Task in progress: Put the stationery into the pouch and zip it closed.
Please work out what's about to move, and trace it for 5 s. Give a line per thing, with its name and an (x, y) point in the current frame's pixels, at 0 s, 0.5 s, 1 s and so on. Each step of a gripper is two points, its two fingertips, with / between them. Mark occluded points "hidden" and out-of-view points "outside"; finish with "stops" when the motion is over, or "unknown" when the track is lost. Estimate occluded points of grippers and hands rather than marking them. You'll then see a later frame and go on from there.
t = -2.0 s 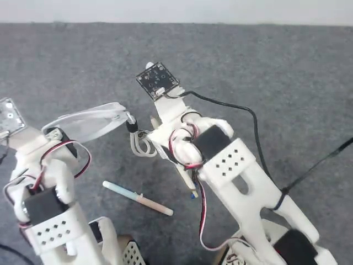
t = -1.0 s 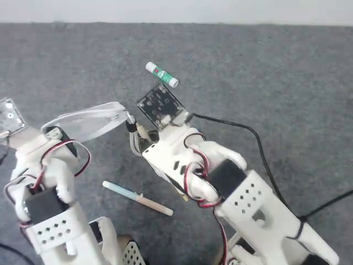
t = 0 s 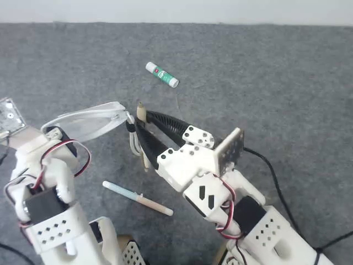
beige pen: (143, 136) (132, 117) (120, 99) (111, 90) (106, 98) (91, 118) (77, 120) (83, 110) (93, 115) (102, 122) (107, 120)
right gripper: (135, 118)/(146, 112) (123, 101)/(135, 95) (111, 85)/(123, 78) (99, 78)/(111, 71) (89, 86)/(98, 79) (67, 110)/(76, 99) (52, 115)/(59, 104) (62, 104)/(70, 94) (79, 113)/(86, 105) (93, 124)/(100, 116) (100, 122)/(108, 114)

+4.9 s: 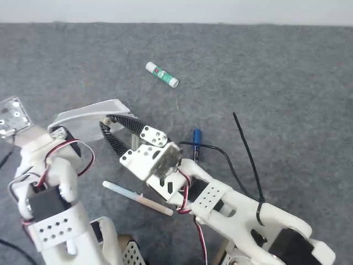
right gripper: (100, 122)/(106, 115) (100, 123)/(113, 107) (138, 91)/(154, 79) (163, 68)/(180, 63) (160, 84)/(176, 76) (165, 85)/(180, 78) (164, 86)/(178, 78) (163, 85)/(173, 78) (161, 87)/(170, 80) stops

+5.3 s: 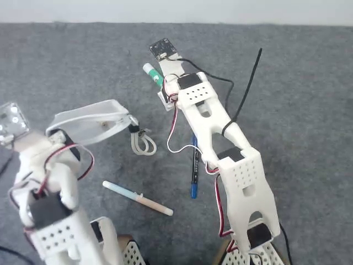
translucent zipper pouch: (90, 121) (87, 128) stops
beige pen: (103, 124) (103, 132) stops
green and white glue stick: (157, 78) (157, 78) (157, 78) (158, 84) (163, 94) (172, 110) (174, 132) hidden (173, 142) (169, 121) (174, 126)
left gripper: (54, 131)/(49, 133) (49, 136)/(44, 136) stops
right gripper: (160, 88)/(168, 82) (158, 88)/(167, 82) (159, 90)/(168, 84) (161, 95)/(169, 89) (165, 104)/(173, 98) (170, 112)/(178, 107) (164, 116)/(175, 110) (157, 123)/(168, 116) (156, 128)/(166, 121) (159, 114)/(167, 109) (163, 116)/(172, 111)

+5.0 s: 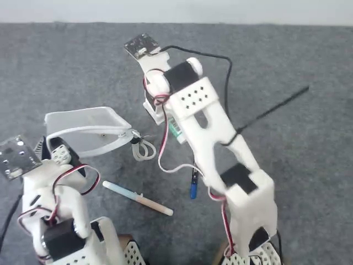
translucent zipper pouch: (87, 131) (98, 128) (108, 125) (115, 125) (117, 125) (117, 125) (116, 125) (117, 127) (118, 128) (114, 127) (107, 125)
beige pen: (103, 133) (112, 131) (122, 129) (131, 128) (133, 128) (133, 127) (133, 127) hidden hidden hidden hidden
green and white glue stick: (174, 126) (176, 132) (176, 132) (166, 109) (149, 106) (136, 111) (123, 116) (124, 123) (126, 128) (124, 126) (120, 124)
left gripper: (49, 137)/(44, 137) (60, 130)/(54, 129) (71, 122)/(65, 122) (81, 116)/(75, 117) (83, 113)/(77, 115) (83, 114)/(77, 115) (82, 114)/(76, 116) (83, 115)/(77, 117) (83, 115)/(77, 117) (79, 116)/(73, 118) (70, 118)/(64, 120)
right gripper: (163, 116)/(172, 111) (164, 120)/(176, 114) (163, 120)/(178, 114) (154, 106)/(173, 101) (137, 106)/(157, 98) (124, 111)/(141, 100) (111, 117)/(125, 102) (116, 124)/(129, 108) (135, 121)/(149, 108) (166, 117)/(182, 108) (185, 130)/(201, 125)

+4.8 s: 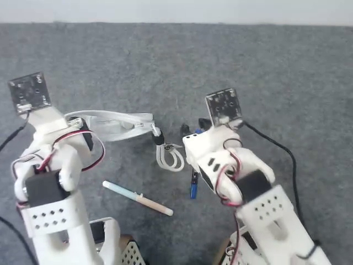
translucent zipper pouch: (110, 125) (103, 124) stops
blue and black marker: (196, 163) (196, 163) (196, 163) (196, 163) (196, 165) (198, 165) (198, 167) (195, 163) (192, 156) (184, 147) (170, 136)
left gripper: (74, 118)/(68, 119) (65, 119)/(59, 121) stops
right gripper: (184, 125)/(200, 119) (187, 137)/(204, 133) (189, 139)/(205, 137) (189, 139)/(204, 137) (192, 138)/(201, 137) (192, 137)/(201, 136) (190, 136)/(200, 134) (187, 130)/(197, 129) (185, 124)/(197, 122) (179, 119)/(191, 115) (166, 115)/(181, 109)

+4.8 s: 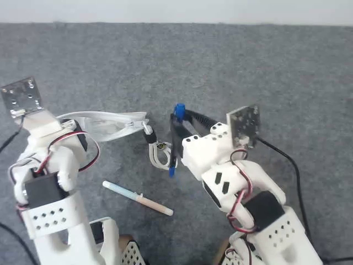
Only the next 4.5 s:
blue and black marker: (176, 140) (161, 130) (128, 119) (108, 117) (109, 128) (111, 130) (117, 129) (117, 129) (116, 134) (109, 129)
right gripper: (172, 114)/(185, 110) (158, 115)/(175, 108) (119, 112)/(134, 101) (97, 116)/(108, 104) (97, 130)/(106, 120) (100, 132)/(107, 122) (101, 130)/(111, 116) (115, 140)/(125, 126) (135, 160)/(148, 145) (135, 179)/(144, 164)

